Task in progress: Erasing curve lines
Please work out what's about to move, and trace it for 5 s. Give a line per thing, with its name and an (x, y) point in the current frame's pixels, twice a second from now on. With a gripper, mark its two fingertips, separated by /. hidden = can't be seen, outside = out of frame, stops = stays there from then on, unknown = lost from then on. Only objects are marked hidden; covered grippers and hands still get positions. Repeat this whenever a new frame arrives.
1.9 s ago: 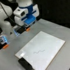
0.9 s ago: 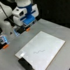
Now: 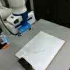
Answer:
gripper: (21, 36)/(29, 30) (19, 41)/(28, 35) (17, 47)/(26, 41) (17, 48)/(26, 42) (17, 53)/(26, 46) (18, 56)/(27, 50) (19, 60)/(27, 53) (20, 61)/(28, 54) (20, 63)/(29, 56) (19, 66)/(28, 58) (19, 66)/(28, 59)

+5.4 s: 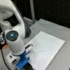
black whiteboard eraser: (25, 64) (25, 64) (25, 64) (26, 64) (26, 62) (25, 59) (24, 54) (24, 52) (27, 50) (28, 51) (30, 52)
gripper: (19, 66)/(28, 60) (20, 67)/(29, 60) (20, 68)/(29, 61) (23, 66)/(27, 62) (23, 65)/(28, 61) (21, 59)/(27, 55) (20, 54)/(26, 51) (20, 51)/(26, 49) (24, 49)/(30, 47) (25, 50)/(31, 48) (27, 51)/(33, 49)

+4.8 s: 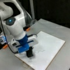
black whiteboard eraser: (29, 52) (30, 52) (30, 52) (31, 53) (31, 54) (33, 54) (36, 53) (39, 52) (42, 51) (45, 51) (47, 50)
gripper: (27, 51)/(32, 49) (28, 51)/(33, 50) (28, 52)/(33, 50) (28, 52)/(33, 50) (28, 53)/(33, 51) (30, 53)/(35, 51) (34, 52)/(39, 50) (37, 52)/(42, 49) (40, 51)/(45, 49) (42, 51)/(47, 48) (44, 50)/(49, 48)

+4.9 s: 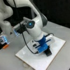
black whiteboard eraser: (47, 51) (49, 49) (52, 48) (47, 48) (43, 47) (39, 46) (36, 49) (32, 53) (29, 58) (28, 61) (29, 62)
gripper: (44, 50)/(49, 48) (46, 49)/(51, 47) (49, 48)/(54, 45) (48, 48)/(53, 46) (40, 47)/(45, 45) (36, 46)/(42, 44) (34, 49)/(38, 46) (29, 54)/(33, 50) (24, 60)/(28, 56) (25, 63)/(29, 58) (26, 63)/(30, 59)

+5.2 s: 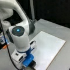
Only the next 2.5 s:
black whiteboard eraser: (29, 62) (27, 63) (27, 63) (26, 64) (26, 65) (26, 65)
gripper: (26, 64)/(30, 59) (24, 64)/(29, 59) (23, 64)/(28, 59) (23, 66)/(27, 61) (23, 66)/(28, 60) (22, 67)/(29, 59)

